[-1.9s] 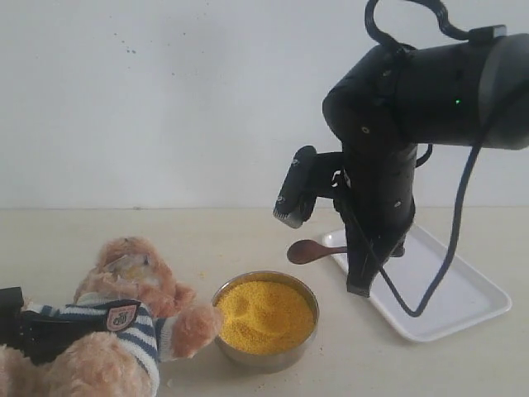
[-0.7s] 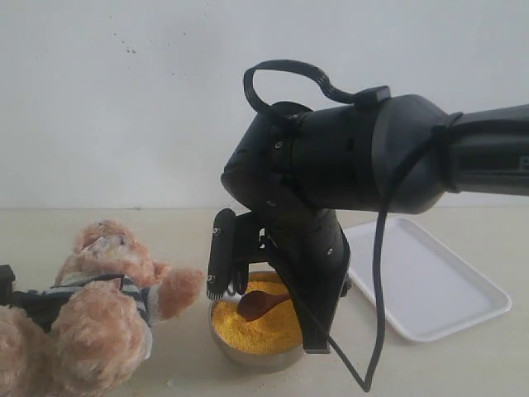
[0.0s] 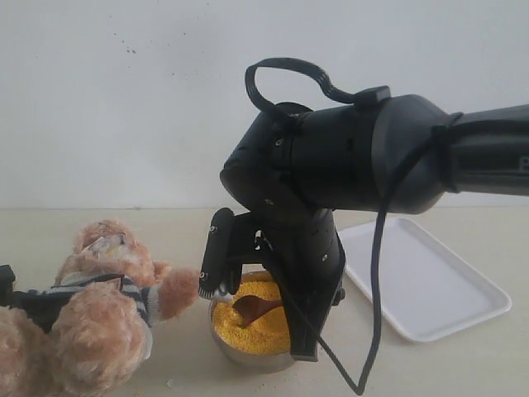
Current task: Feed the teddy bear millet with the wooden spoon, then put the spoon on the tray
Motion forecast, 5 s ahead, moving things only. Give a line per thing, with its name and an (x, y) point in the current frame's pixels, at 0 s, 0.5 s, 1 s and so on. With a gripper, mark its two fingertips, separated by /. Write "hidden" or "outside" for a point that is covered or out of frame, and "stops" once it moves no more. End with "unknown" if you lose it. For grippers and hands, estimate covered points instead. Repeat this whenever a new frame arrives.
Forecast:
wooden spoon: (288, 303) (287, 304) (293, 294) (293, 281) (265, 255) (253, 216) (182, 244) (174, 266) (181, 263) (182, 256) (182, 250)
teddy bear in striped sweater: (89, 315) (89, 315) (89, 315) (94, 320) (99, 323) stops
robot's left gripper: (97, 334)/(101, 301) (97, 334)/(101, 301) (97, 334)/(101, 301) (101, 342)/(106, 310) (103, 348)/(109, 317) stops
robot's right gripper: (319, 307)/(320, 291) (318, 309)/(319, 293) (325, 306)/(329, 291) (327, 297)/(334, 286) (294, 275)/(303, 267) (300, 233)/(309, 224) (205, 259)/(212, 242) (225, 283)/(228, 264) (230, 266)/(232, 247) (231, 246)/(232, 228) (224, 243)/(224, 224)

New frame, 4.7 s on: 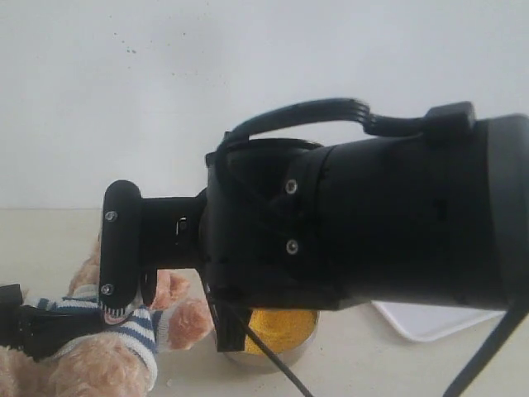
wooden spoon: (182, 253) (182, 248) (181, 242) (180, 236) (178, 238) (200, 226) (315, 160) (434, 166) (422, 241) (419, 266) (422, 275)
teddy bear in striped sweater: (101, 323) (101, 323) (101, 323) (101, 323) (101, 323) (100, 323) (96, 319) (93, 316) (89, 309) stops
robot's left gripper: (104, 351)/(110, 321) (104, 351)/(110, 321) (104, 351)/(110, 321) (104, 351)/(110, 321) (104, 351)/(110, 321) (103, 349)/(110, 320) (99, 339)/(105, 309) (97, 335)/(104, 306) (92, 324)/(99, 297) (90, 321)/(96, 293) (90, 321)/(96, 293)
robot's right gripper: (224, 247)/(225, 229) (227, 241)/(227, 222) (240, 258)/(240, 240) (230, 256)/(234, 238) (231, 259)/(235, 241) (225, 264)/(233, 248) (325, 182)/(338, 173) (464, 202)/(478, 199) (431, 268)/(444, 265) (426, 291)/(439, 289) (430, 302)/(442, 301)

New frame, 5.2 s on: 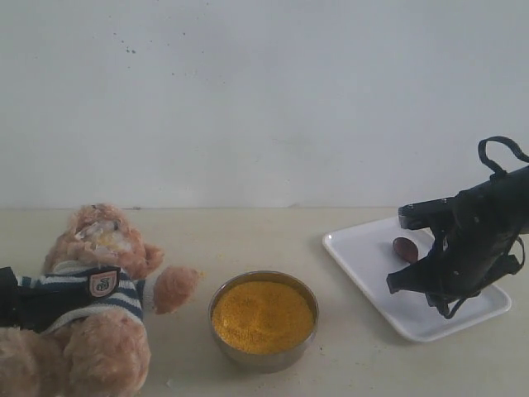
robot's right gripper: (430, 302)/(442, 301) (429, 302)/(441, 299) (429, 302)/(441, 299) (430, 304)/(442, 301) (425, 307)/(448, 301) (453, 260)/(453, 260) (482, 255)/(482, 255) outside outside stops

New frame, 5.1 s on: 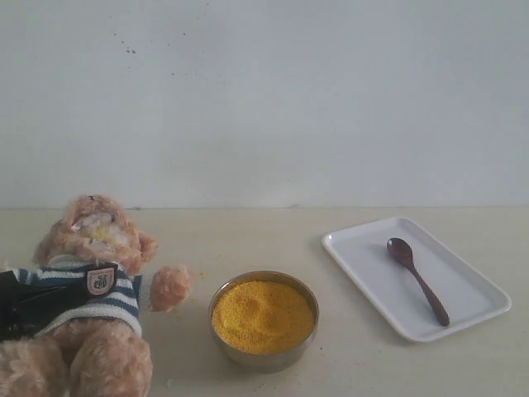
teddy bear in striped sweater: (83, 304) (77, 302) (89, 313) (99, 321) (107, 327) (119, 325) (130, 322) (128, 322) (125, 320) stops
robot's left gripper: (84, 312)/(93, 289) (69, 303)/(84, 286) (94, 312)/(109, 299) (105, 321)/(119, 312) (96, 336)/(120, 319) (106, 314)/(129, 279) (105, 305)/(124, 266) outside/(10, 184) outside outside outside

